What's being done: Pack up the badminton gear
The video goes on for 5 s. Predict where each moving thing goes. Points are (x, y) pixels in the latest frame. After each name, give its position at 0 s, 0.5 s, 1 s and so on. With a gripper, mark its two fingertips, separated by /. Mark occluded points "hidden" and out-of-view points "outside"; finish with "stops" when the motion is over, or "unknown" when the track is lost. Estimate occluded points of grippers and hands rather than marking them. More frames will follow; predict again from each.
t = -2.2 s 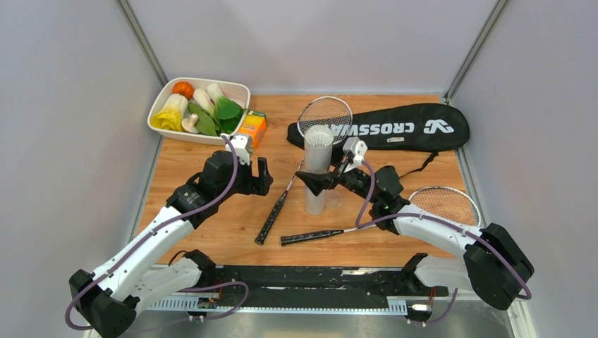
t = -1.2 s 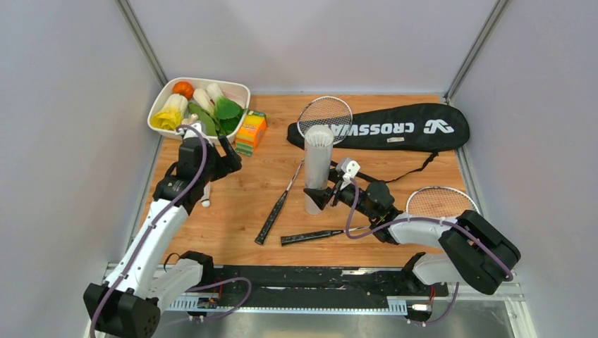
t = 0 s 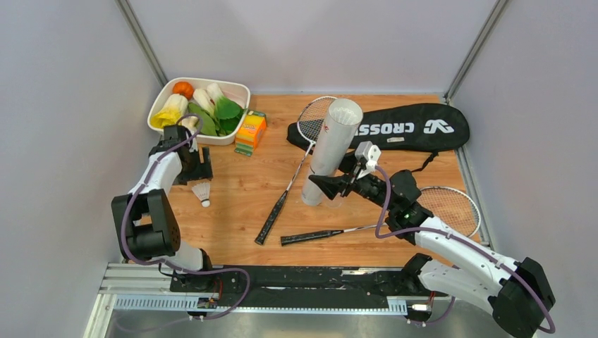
white shuttlecock tube: (331, 152) (331, 153) (333, 154) (334, 152) (334, 153) (333, 154) (333, 154) (336, 151) (331, 152) (310, 143) (292, 155)
white shuttlecock: (202, 193) (206, 195) (210, 195) (210, 195) (212, 199) (214, 202) (216, 206) (219, 203) (218, 171) (223, 135) (229, 130)
robot's left gripper: (188, 184)/(210, 179) (197, 190)/(213, 186) (196, 187)/(213, 183) (203, 182)/(219, 179) (207, 189)/(218, 187) (213, 195)/(216, 194) (213, 196)/(222, 194) (221, 198)/(221, 198) (220, 160)/(220, 160) (221, 121)/(221, 121) (222, 121)/(222, 121)
robot's right gripper: (310, 175)/(320, 158) (311, 176)/(321, 160) (313, 176)/(323, 160) (314, 174)/(324, 158) (313, 174)/(324, 159) (314, 174)/(325, 160) (315, 175)/(327, 161) (318, 172)/(331, 159) (315, 173)/(328, 160) (310, 155)/(324, 141) (308, 178)/(317, 160)

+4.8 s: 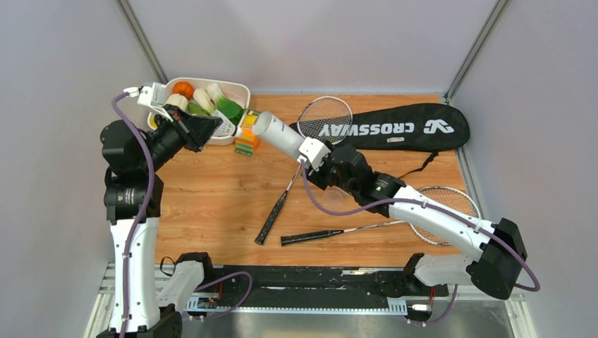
white shuttlecock tube: (296, 148) (285, 165) (282, 171) (280, 173) (279, 173) (287, 168) (317, 144) (369, 135) (421, 126) stops
white shuttlecock: (226, 126) (234, 137) (235, 154) hidden hidden hidden hidden hidden hidden hidden hidden
robot's left gripper: (221, 118)/(221, 118) (229, 131)/(229, 131) (235, 146)/(235, 146) (241, 153)/(241, 153) (240, 152)/(244, 153) (225, 142)/(236, 146) (226, 148)/(239, 152) (281, 180)/(295, 184) (323, 185)/(332, 187) (323, 194)/(329, 195) (324, 195)/(324, 195)
robot's right gripper: (312, 170)/(323, 154) (303, 183)/(312, 165) (299, 188)/(307, 169) (294, 189)/(303, 171) (294, 189)/(302, 171) (295, 185)/(305, 167) (318, 163)/(334, 150) (352, 150)/(373, 141) (383, 147)/(405, 140) stops

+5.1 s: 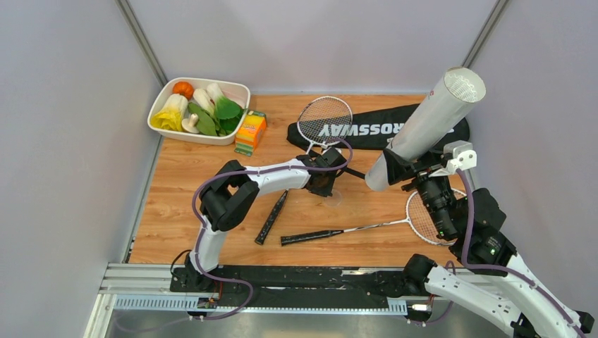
white shuttlecock tube: (424, 129) (394, 138) (352, 154) (333, 166) (324, 172) (320, 175) (318, 177) stops
clear round tube lid: (334, 199) (324, 187) (273, 145) (260, 145) (260, 152) (267, 162) (270, 168) (268, 170) (265, 172) stops
robot's left gripper: (324, 195)/(324, 195) (314, 183)/(314, 183) (263, 146)/(263, 146) (246, 141)/(246, 141) (259, 152)/(259, 152) (264, 162)/(264, 162) (262, 164)/(262, 164) (261, 166)/(261, 166) (259, 168)/(259, 168) stops
robot's right gripper: (386, 149)/(408, 143) (366, 158)/(386, 151) (342, 173)/(359, 162) (328, 181)/(340, 165) (327, 181)/(337, 165) (325, 184)/(334, 167) (324, 184)/(333, 168) (323, 187)/(331, 171) stops

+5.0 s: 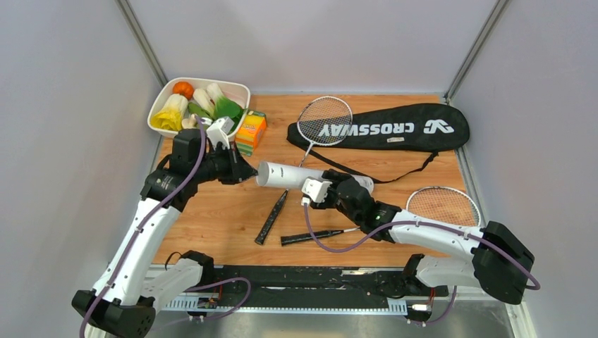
white shuttlecock tube: (315, 180) (312, 181) (307, 182) (306, 182) (304, 182) (302, 181) (297, 181) (284, 163) (275, 154) (271, 158) (261, 164)
clear round tube lid: (263, 174) (257, 174) (252, 175) (251, 176) (250, 176) (249, 177) (248, 174) (246, 134) (258, 103) (276, 94) (268, 100)
robot's left gripper: (257, 172)/(257, 172) (253, 173)/(253, 173) (244, 167)/(251, 167) (251, 169)/(254, 169) (255, 174)/(259, 174) (248, 168)/(252, 168) (251, 175)/(256, 175) (222, 138)/(238, 142) (245, 153)/(259, 160) (260, 152)/(272, 159) (264, 152)/(272, 156)
robot's right gripper: (322, 188)/(329, 171) (319, 190)/(325, 174) (314, 190)/(321, 173) (312, 189)/(319, 173) (317, 192)/(322, 176) (311, 189)/(317, 172) (313, 194)/(319, 177) (295, 181)/(305, 164) (264, 179)/(277, 166) (256, 182)/(269, 171) (257, 182)/(273, 172)

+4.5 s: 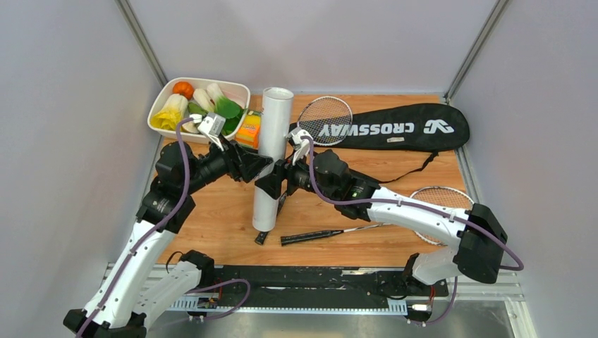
white shuttlecock tube: (271, 159) (260, 164) (247, 172) (249, 176) (252, 180) stops
clear round tube lid: (278, 93) (267, 101) (259, 111) (269, 121) (279, 132) (286, 139) stops
white badminton racket with black grip: (302, 163) (302, 163) (302, 163) (302, 163) (302, 163) (302, 163) (302, 163) (304, 163) (307, 162) (321, 150) (329, 142)
robot's left gripper: (260, 152)/(273, 158) (264, 152)/(271, 156) (222, 135)/(238, 134) (198, 137)/(217, 133) (234, 166)/(250, 168) (264, 193)/(280, 197) (268, 207)/(284, 211) (277, 210)/(282, 212) (281, 210)/(281, 210) (293, 203)/(296, 203) (300, 200)/(303, 201)
robot's right gripper: (256, 182)/(269, 171) (257, 182)/(274, 172) (248, 181)/(263, 179) (248, 183)/(263, 185) (288, 165)/(307, 170) (341, 178)/(355, 189) (347, 178)/(363, 190) (344, 181)/(362, 192) (325, 186)/(341, 194) (301, 190)/(312, 196) (297, 186)/(302, 189)

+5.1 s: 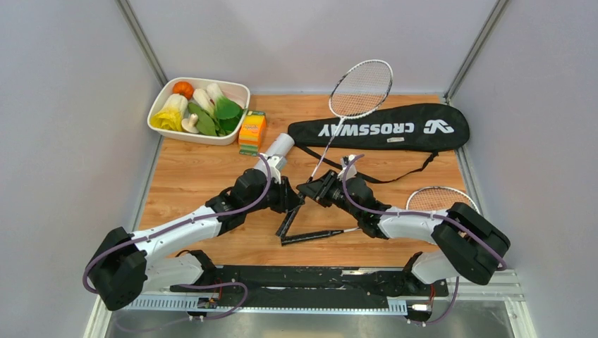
white badminton racket with black grip: (331, 141) (360, 128) (392, 119) (425, 118) (435, 114) (439, 112) (438, 114) (434, 119) (421, 129) (407, 144) (395, 165)
black Crossway racket bag: (385, 128) (385, 128) (385, 128) (385, 128) (385, 128) (385, 127) (386, 124) (383, 118) (367, 129) (364, 139) (355, 146)
robot's left gripper: (300, 200)/(303, 201) (292, 178)/(307, 185) (294, 135)/(310, 145) (320, 122)/(330, 135) (321, 137)/(328, 147) (326, 144)/(327, 145) (331, 138)/(331, 138) (340, 116)/(340, 116) (315, 137)/(315, 137) (326, 158)/(326, 158) (314, 170)/(314, 170)
robot's right gripper: (299, 186)/(301, 187) (322, 171)/(324, 172) (346, 180)/(349, 180) (366, 186)/(370, 187) (371, 183)/(375, 184) (373, 182)/(377, 183) (373, 183)/(377, 184) (371, 186)/(375, 187) (366, 194)/(370, 195) (363, 201)/(367, 202) (360, 214)/(364, 216)

